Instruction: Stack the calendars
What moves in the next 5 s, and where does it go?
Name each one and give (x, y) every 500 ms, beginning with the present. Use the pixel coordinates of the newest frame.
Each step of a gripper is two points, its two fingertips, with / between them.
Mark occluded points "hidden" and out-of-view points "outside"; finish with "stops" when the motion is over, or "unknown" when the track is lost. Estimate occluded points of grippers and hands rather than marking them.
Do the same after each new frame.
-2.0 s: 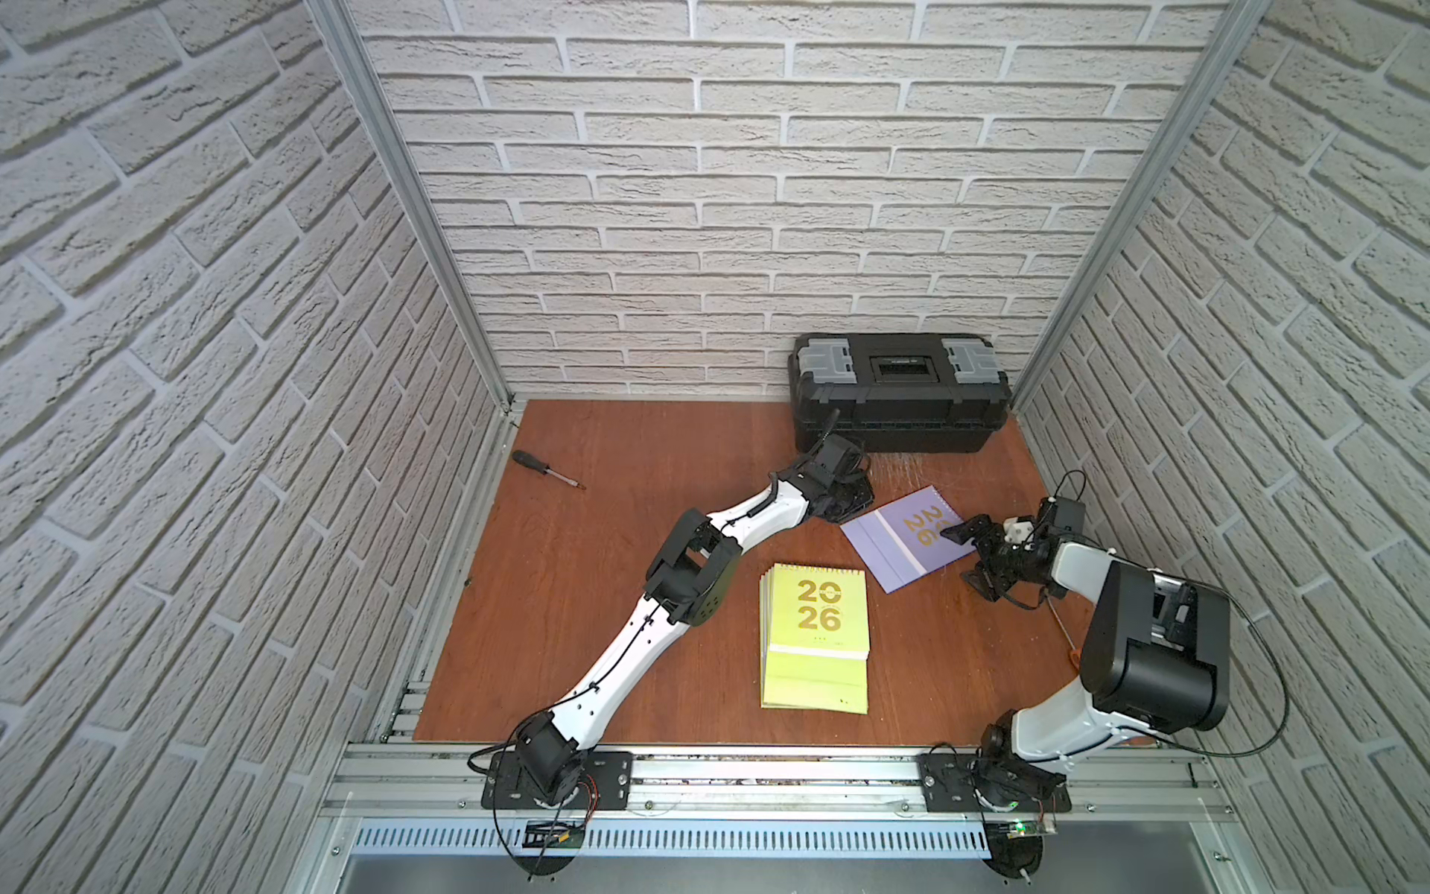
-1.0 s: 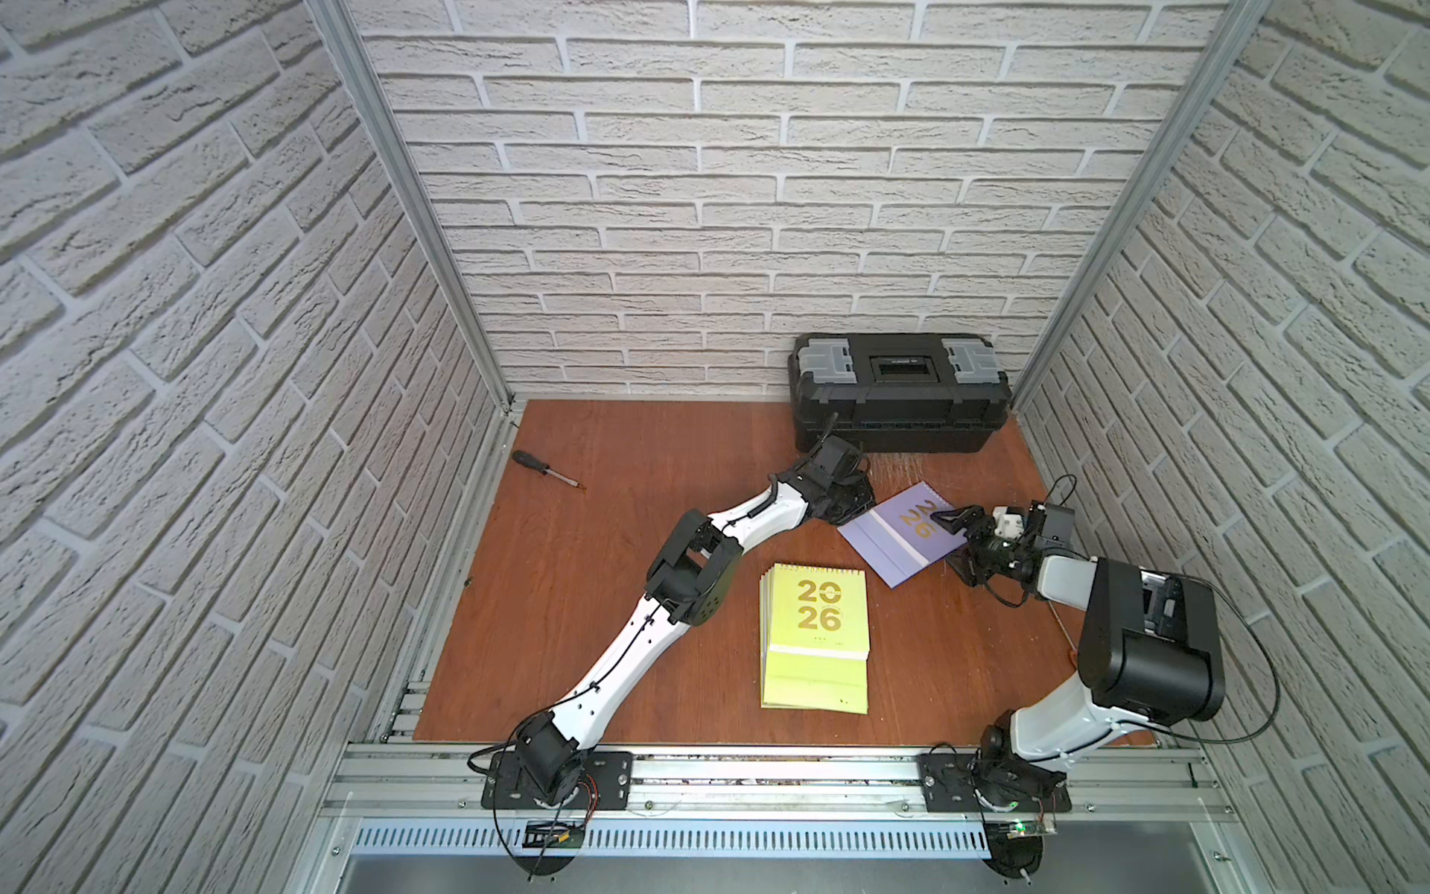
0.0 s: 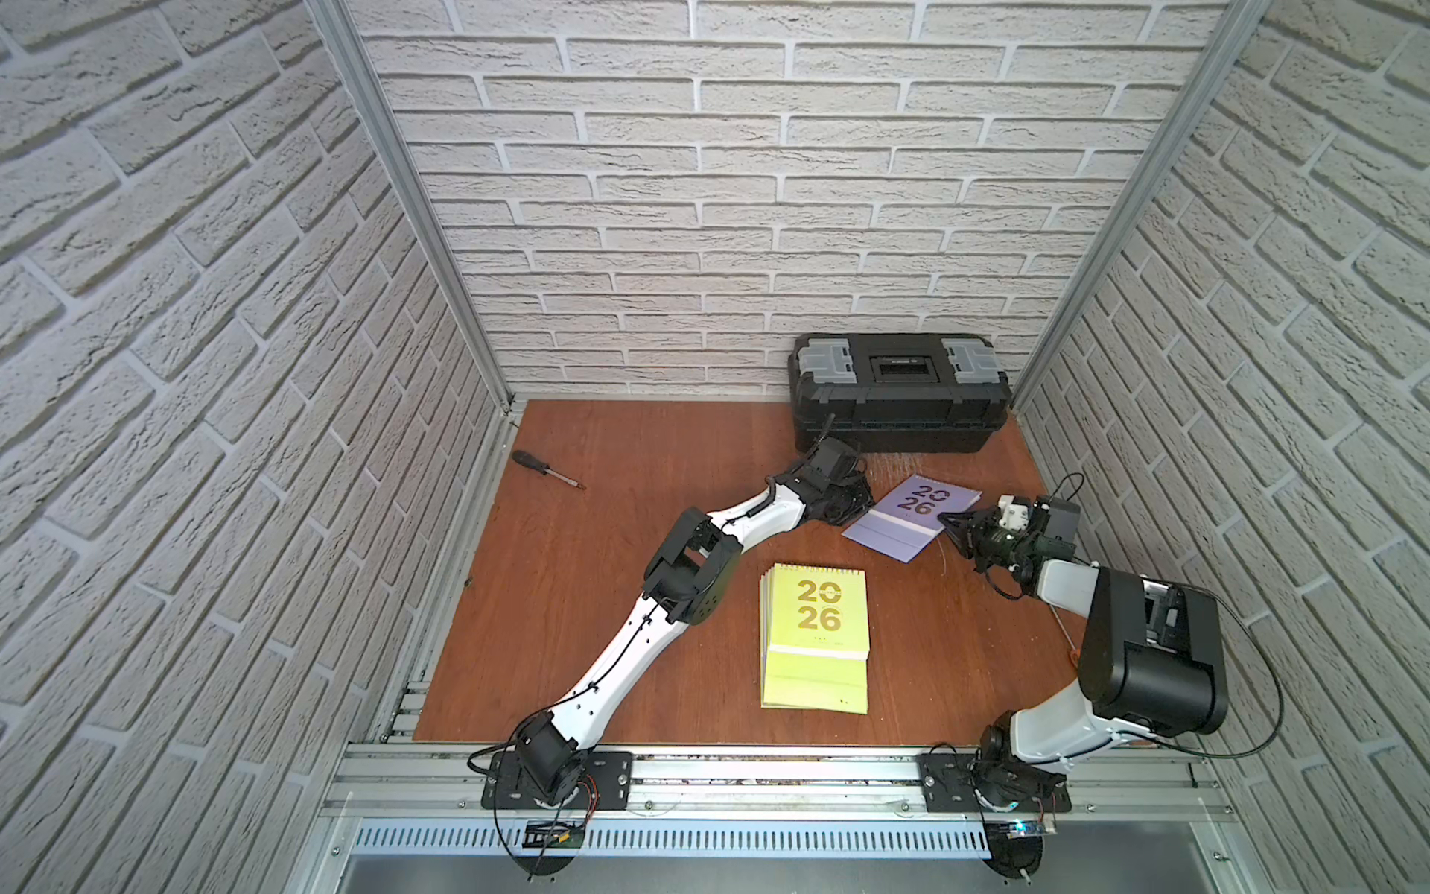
purple 2026 calendar: (912, 516) (915, 520) (924, 521) (939, 519) (925, 523) (887, 540) (856, 564) (844, 597) (832, 617) (822, 628) (819, 629)
robot's left gripper: (878, 506)/(879, 505) (876, 507)/(877, 507) (874, 498)/(875, 497) (862, 493)/(862, 493) (837, 494)/(838, 494) (806, 505)/(807, 504) (782, 528)/(783, 527) (772, 566)/(772, 566) (763, 579)/(764, 579) stops
robot's right gripper: (939, 515)/(940, 521) (940, 521)/(941, 526) (950, 520)/(952, 525) (968, 514)/(971, 519) (959, 510)/(962, 514) (923, 522)/(926, 525) (894, 552)/(896, 555) (882, 584)/(884, 587) (868, 608)/(870, 611) (858, 613)/(860, 615) (855, 615)/(857, 617)

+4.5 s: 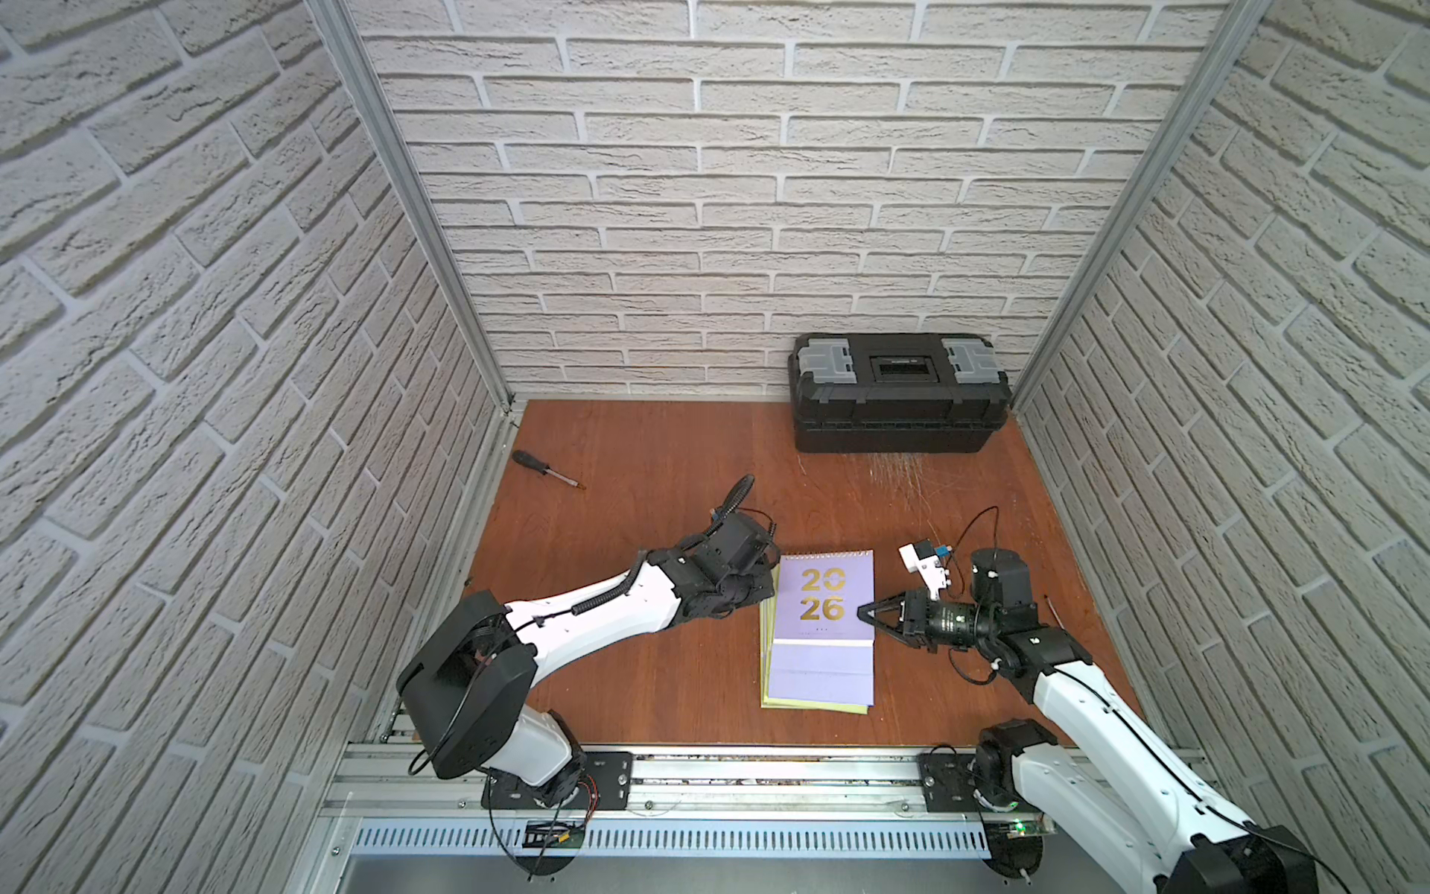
robot's left gripper: (761, 583)/(762, 583) (761, 587)/(762, 587) (760, 589)/(760, 589) (759, 590)/(760, 590) (758, 592)/(759, 592) (756, 594)/(757, 594) (749, 593)/(750, 592) (752, 592)/(753, 592) (753, 593)/(754, 593) (739, 581)/(740, 581) (605, 539)/(655, 512)
robot's right gripper: (858, 613)/(860, 615) (855, 615)/(857, 617) (854, 617)/(856, 619) (855, 623)/(859, 626) (857, 620)/(866, 626) (874, 604)/(890, 609) (878, 593)/(897, 599) (865, 587)/(885, 590) (860, 585)/(880, 589) (866, 578)/(891, 581) (893, 540)/(947, 549)

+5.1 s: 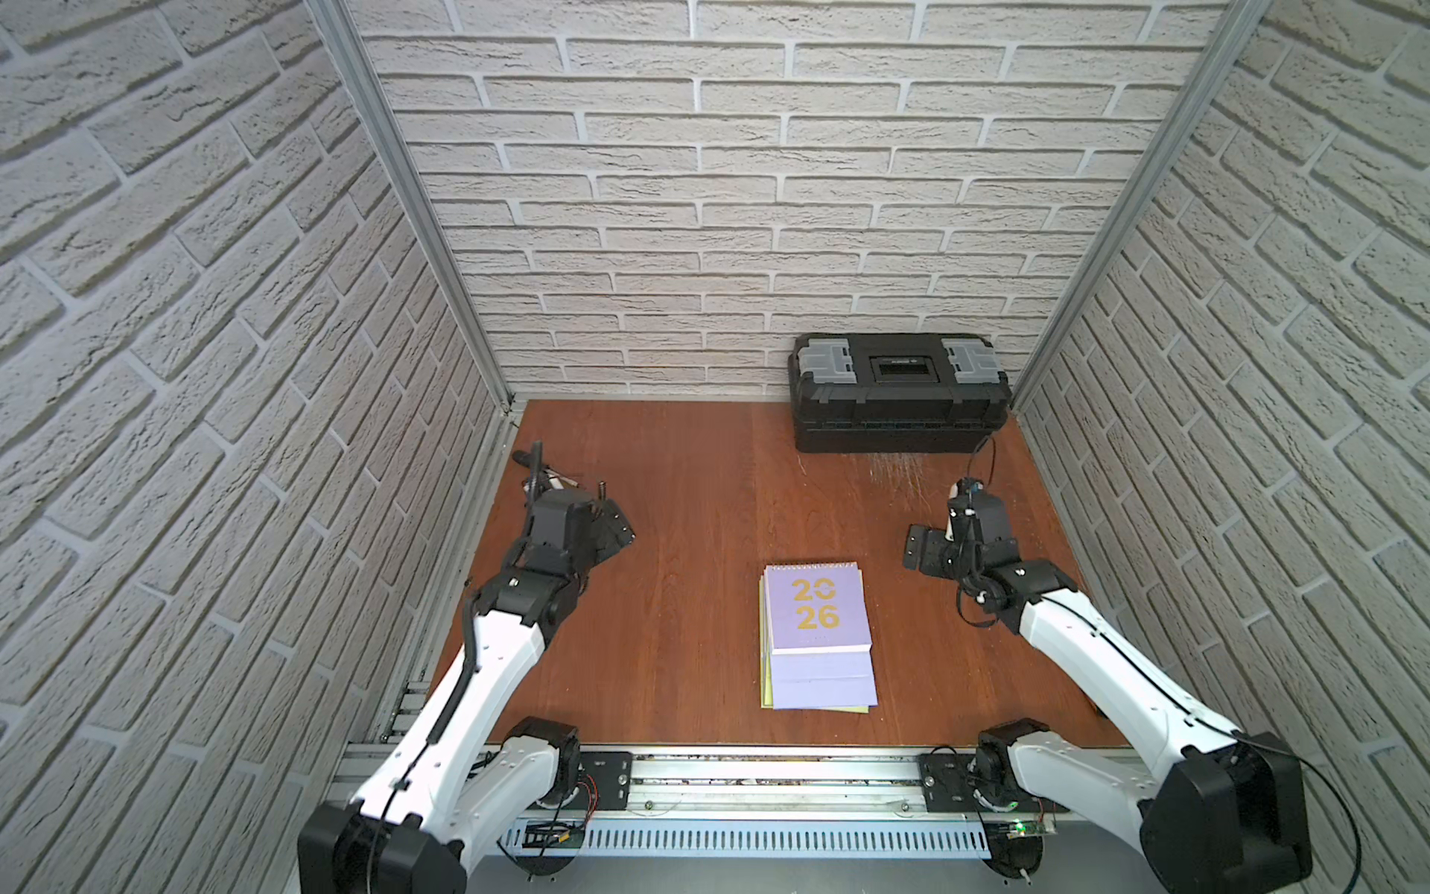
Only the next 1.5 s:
robot's left gripper: (570, 542)/(621, 513) (518, 539)/(577, 522) (534, 546)/(589, 540) (534, 519)/(588, 513)
robot's right gripper: (910, 539)/(967, 549) (941, 523)/(998, 534) (935, 522)/(991, 532) (926, 502)/(981, 510)

